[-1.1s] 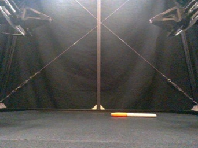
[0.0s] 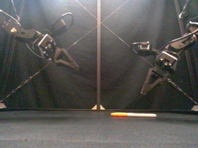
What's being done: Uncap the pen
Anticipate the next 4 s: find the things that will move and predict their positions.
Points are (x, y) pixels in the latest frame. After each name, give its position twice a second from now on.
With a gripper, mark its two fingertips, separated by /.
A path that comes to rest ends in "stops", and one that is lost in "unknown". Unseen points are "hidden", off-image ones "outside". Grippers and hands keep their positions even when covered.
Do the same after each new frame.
white marker pen with orange cap: (134, 115) (134, 115) (130, 111) (113, 95) (100, 83) (96, 81) (96, 81) (93, 76) (93, 71)
robot's left gripper: (73, 62)/(73, 61) (76, 67)/(75, 63) (76, 67)/(75, 64) (75, 69)/(74, 65) (77, 73)/(77, 69) (79, 76)/(79, 73) (79, 75)/(79, 73) (74, 72)/(73, 70) (71, 70)/(70, 69)
robot's right gripper: (145, 85)/(144, 87) (145, 102)/(144, 103) (147, 107)/(147, 108) (124, 86)/(123, 86) (111, 77)/(110, 77) (108, 76)/(108, 76) (109, 77)/(109, 78) (113, 76)/(112, 77) (115, 73)/(115, 73)

